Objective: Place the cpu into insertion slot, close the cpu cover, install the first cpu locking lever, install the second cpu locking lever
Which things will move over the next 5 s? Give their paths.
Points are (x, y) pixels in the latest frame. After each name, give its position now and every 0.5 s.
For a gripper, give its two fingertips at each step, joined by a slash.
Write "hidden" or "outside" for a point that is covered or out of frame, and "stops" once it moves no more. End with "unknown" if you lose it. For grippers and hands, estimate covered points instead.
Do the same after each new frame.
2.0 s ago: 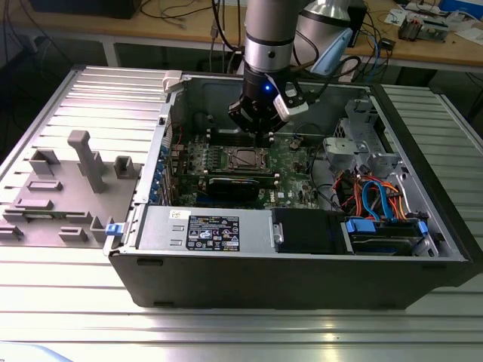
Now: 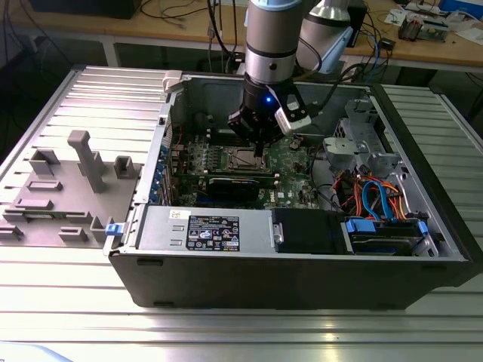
metal CPU locking lever: (260, 161) (259, 161) (258, 161) (256, 161) (254, 162) (251, 163) (249, 164) (249, 165) stops
gripper: (259, 155)/(258, 155) (258, 156)/(258, 156) (257, 158)/(257, 158) (253, 161)/(252, 161) (248, 161)/(248, 161) (240, 161)/(240, 161) (238, 164)/(238, 164) (238, 165)/(238, 165) (236, 166)/(235, 166) stops

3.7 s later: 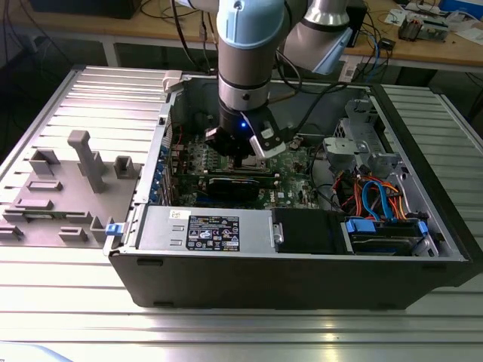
gripper: (237, 166)/(237, 166) (234, 167)/(233, 167) (233, 167)/(233, 167) (233, 168)/(233, 168) (229, 167)/(229, 167) (227, 169)/(227, 169) (226, 171)/(225, 171) (226, 171)/(225, 171) (226, 171)/(225, 171) (225, 170)/(224, 170) (224, 167)/(224, 167)

